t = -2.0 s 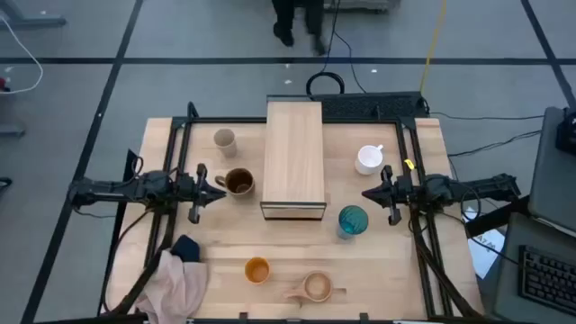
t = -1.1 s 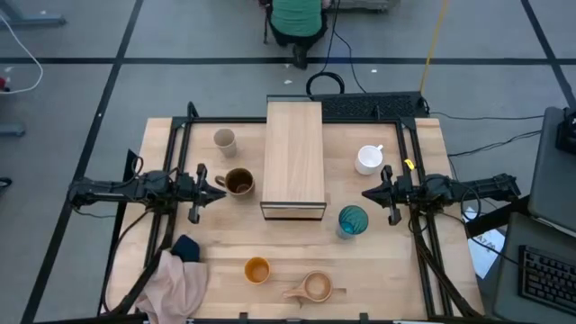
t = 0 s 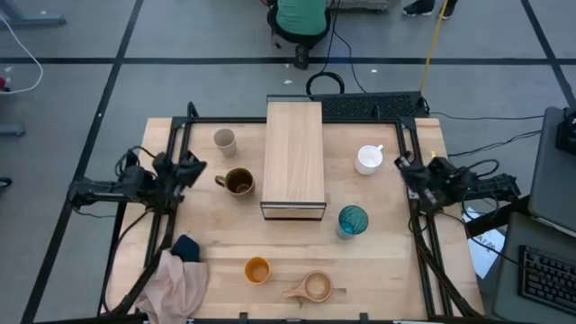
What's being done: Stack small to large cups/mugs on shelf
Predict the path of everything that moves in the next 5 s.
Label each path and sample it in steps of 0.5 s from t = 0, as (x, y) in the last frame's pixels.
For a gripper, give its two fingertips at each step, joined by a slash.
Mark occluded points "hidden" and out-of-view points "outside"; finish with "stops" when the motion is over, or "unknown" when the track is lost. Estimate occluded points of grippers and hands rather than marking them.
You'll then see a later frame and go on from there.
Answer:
robot's left gripper: (208, 164)/(207, 166) (207, 160)/(206, 160) (200, 156)/(198, 157) (197, 154)/(196, 155) (219, 162)/(219, 163) (221, 171)/(224, 174) (217, 174)/(222, 181) (219, 166)/(226, 171) (226, 163)/(233, 167) (229, 168)/(236, 173) (230, 168)/(236, 173)
robot's right gripper: (397, 172)/(397, 172) (425, 161)/(425, 161) (430, 158)/(430, 158) (414, 150)/(414, 150) (380, 151)/(380, 151) (358, 158)/(358, 158) (349, 172)/(349, 172) stops

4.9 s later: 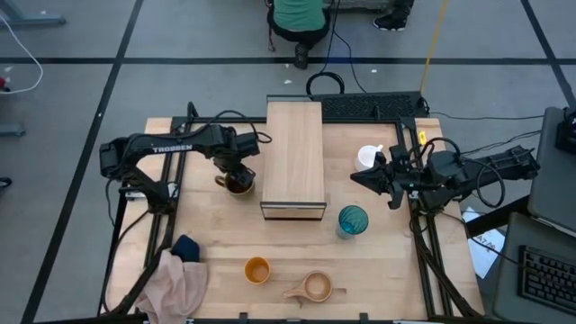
olive and teal ceramic mug: (239, 184) (239, 184) (240, 185) (239, 180) (237, 175) (237, 160) (245, 148) (260, 140) (282, 143) (290, 170) (300, 195)
robot's left gripper: (230, 169)/(237, 174) (229, 170)/(235, 175) (232, 177)/(234, 178) (229, 180)/(231, 181) (226, 165)/(227, 166) (225, 149)/(226, 150) (234, 139)/(236, 140) (248, 131)/(249, 132) (269, 136)/(271, 137) (276, 162)/(277, 163) (291, 187)/(292, 188)
robot's right gripper: (350, 176)/(350, 176) (350, 176)/(350, 176) (350, 176)/(350, 176) (350, 177)/(350, 177) (350, 177)/(350, 177) (350, 178)/(350, 178) (341, 182)/(341, 182) (339, 182)/(339, 182) (337, 170)/(338, 165) (336, 176)/(337, 163) (330, 194)/(328, 182)

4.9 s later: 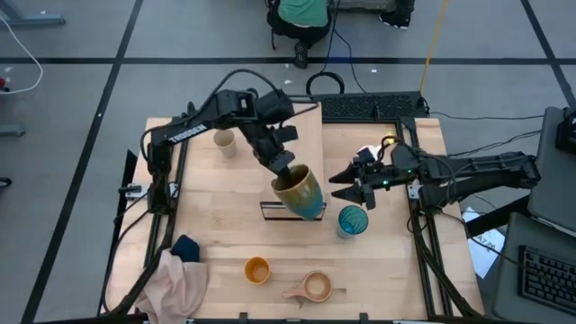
olive and teal ceramic mug: (299, 192) (304, 210) (299, 240) (305, 248) (316, 247) (325, 242) (331, 234) (338, 234) (347, 234) (357, 235) (343, 220)
robot's left gripper: (288, 182)/(289, 183) (302, 197)/(302, 198) (303, 217)/(302, 219) (313, 222)/(311, 224) (320, 225)/(318, 227) (333, 219)/(332, 220) (332, 213)/(331, 214) (335, 215)/(334, 216) (335, 215)/(334, 216) (329, 215)/(327, 216) (313, 195)/(310, 195)
robot's right gripper: (331, 193)/(329, 181) (331, 196)/(328, 187) (333, 207)/(323, 203) (333, 217)/(315, 216) (339, 219)/(321, 218) (340, 228)/(322, 228) (335, 228)/(319, 228) (330, 229)/(322, 229) (324, 227)/(322, 227) (327, 233)/(326, 233) (314, 219)/(313, 219)

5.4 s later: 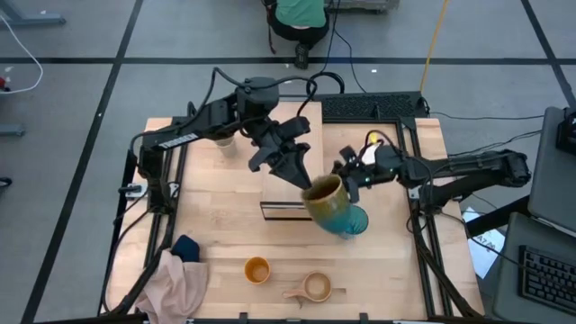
olive and teal ceramic mug: (328, 204) (324, 168) (321, 140) (320, 120) (320, 112) (315, 114) (315, 114) (313, 118) stops
robot's left gripper: (310, 188)/(307, 189) (299, 159)/(299, 162) (254, 126)/(256, 129) (249, 131)/(251, 134) (250, 130)/(252, 134) (250, 131)/(252, 134) (250, 131)/(252, 135) (249, 132)/(251, 136) (249, 137)/(251, 140) stops
robot's right gripper: (313, 183)/(313, 183) (326, 138)/(327, 137) (335, 115)/(336, 115) (339, 96)/(339, 96) (338, 94)/(339, 94) (332, 94)/(333, 94) (333, 93)/(333, 92) (328, 99)/(329, 98) (322, 104)/(324, 103) (322, 102)/(324, 101) (318, 104)/(324, 99)

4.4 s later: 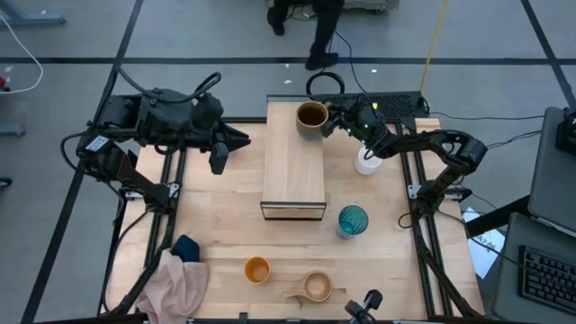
robot's left gripper: (249, 137)/(251, 141) (249, 138)/(251, 141) (249, 138)/(251, 141) (249, 138)/(251, 141) (249, 138)/(251, 141) (251, 137)/(253, 141) (259, 152)/(261, 156) (267, 162)/(269, 166) (271, 168)/(273, 173) (271, 175)/(272, 179) (271, 178)/(272, 182)
robot's right gripper: (323, 103)/(325, 102) (319, 103)/(325, 99) (318, 106)/(324, 101) (320, 110)/(327, 104) (333, 119)/(339, 113) (352, 160)/(353, 154) (353, 203)/(353, 196) (356, 212)/(359, 204) (356, 214)/(358, 205) (356, 215)/(358, 208) (354, 213)/(354, 212)

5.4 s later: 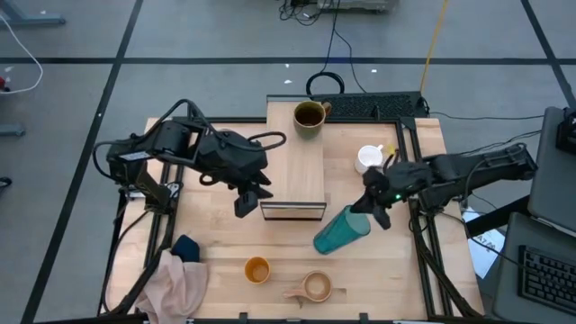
teal translucent tumbler: (343, 229) (329, 237) (325, 245) (327, 250) (329, 254) (329, 251) (329, 250) (329, 249) (330, 248) (325, 232) (316, 204)
robot's left gripper: (270, 184)/(272, 195) (285, 223)/(288, 243) (298, 234)/(301, 253) (301, 244)/(305, 263) (306, 258)/(311, 276) (308, 260)/(314, 277) (308, 261)/(314, 275) (309, 261)/(315, 274) (309, 262)/(315, 275) (309, 263)/(315, 276) (312, 258)/(317, 271)
robot's right gripper: (351, 211)/(351, 211) (339, 214)/(339, 214) (333, 219)/(333, 219) (333, 218)/(333, 218) (329, 217)/(329, 217) (328, 214)/(328, 214) (328, 213)/(327, 212) (328, 213)/(326, 210) (329, 214)/(326, 210) (337, 213)/(330, 205) (360, 195)/(354, 187)

